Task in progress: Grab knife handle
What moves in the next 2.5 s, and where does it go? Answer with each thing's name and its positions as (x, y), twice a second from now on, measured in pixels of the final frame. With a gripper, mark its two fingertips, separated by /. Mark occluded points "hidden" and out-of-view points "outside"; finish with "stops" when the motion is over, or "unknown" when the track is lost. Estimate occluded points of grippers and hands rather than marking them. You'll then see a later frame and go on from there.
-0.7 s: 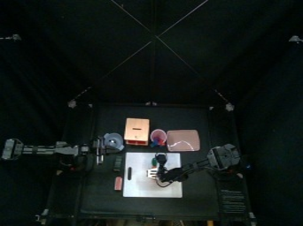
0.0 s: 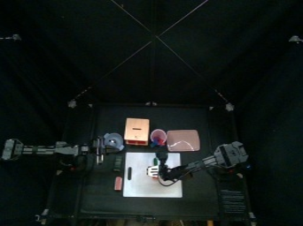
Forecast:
robot's right gripper: (148, 171)/(158, 171) (148, 166)/(157, 164) (148, 160)/(156, 154) (152, 151)/(159, 142) (156, 148)/(161, 138) (159, 149)/(163, 139)

